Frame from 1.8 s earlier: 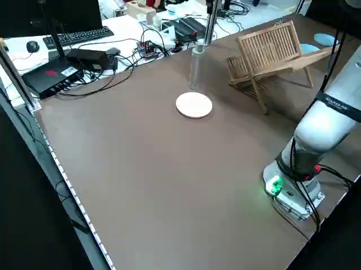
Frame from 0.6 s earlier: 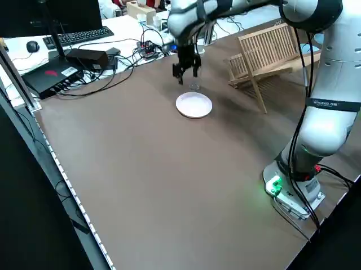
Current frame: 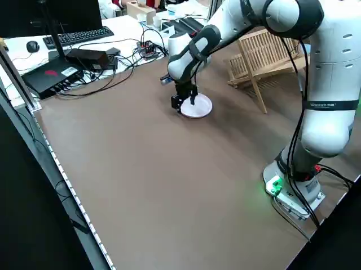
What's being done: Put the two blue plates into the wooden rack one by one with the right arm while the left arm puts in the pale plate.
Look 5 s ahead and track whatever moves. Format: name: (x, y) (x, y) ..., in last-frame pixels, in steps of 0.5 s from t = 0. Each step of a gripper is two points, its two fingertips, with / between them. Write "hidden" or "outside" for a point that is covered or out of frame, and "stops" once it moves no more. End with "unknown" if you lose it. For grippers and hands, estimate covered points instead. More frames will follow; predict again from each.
pale plate: (194, 105) (196, 104) (212, 90) (234, 69) (257, 48) (270, 49) (278, 57) (283, 62) (282, 63) stops
left gripper: (179, 113)/(193, 105) (184, 114)/(189, 110) (199, 100)/(202, 97) (221, 77)/(224, 74) (242, 54)/(246, 52) (257, 51)/(261, 49) (270, 56)/(273, 54) (269, 56)/(275, 53) (244, 43)/(254, 41) (222, 32)/(237, 29) (218, 23)/(233, 21)

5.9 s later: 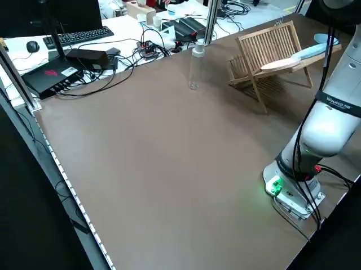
blue plate: (326, 39) (326, 39) (326, 39) (326, 39) (326, 40) (322, 41) (323, 39) (335, 27) (346, 16) (339, 20) (328, 30)
left gripper: (210, 8)/(226, 6) (209, 10)/(226, 7) (209, 11)/(227, 9) (209, 11)/(227, 9) (209, 12)/(228, 9) (209, 12)/(228, 10) (209, 12)/(228, 10) (209, 13)/(228, 11) (209, 13)/(228, 11) (208, 15)/(227, 13) (208, 17)/(226, 15)
right gripper: outside outside (331, 27)/(342, 30) (330, 33)/(339, 36) (329, 39)/(337, 41) (326, 39)/(331, 39) (327, 36)/(329, 35) (338, 25)/(340, 26) (348, 13)/(350, 16) (345, 16)/(347, 19) (338, 24)/(340, 27)

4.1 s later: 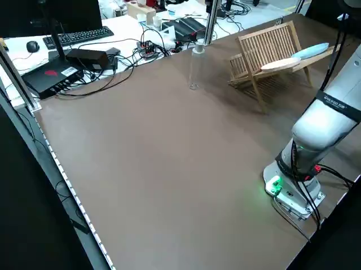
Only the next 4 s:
blue plate: (348, 14) (338, 21) (327, 31) (320, 39) (314, 44) (311, 47) (309, 50) stops
right gripper: (350, 12)/(351, 15) (345, 17)/(346, 19) (337, 25)/(339, 28) (332, 31)/(334, 34) (327, 36)/(330, 38) (325, 36)/(332, 35) (322, 35)/(333, 32) outside outside

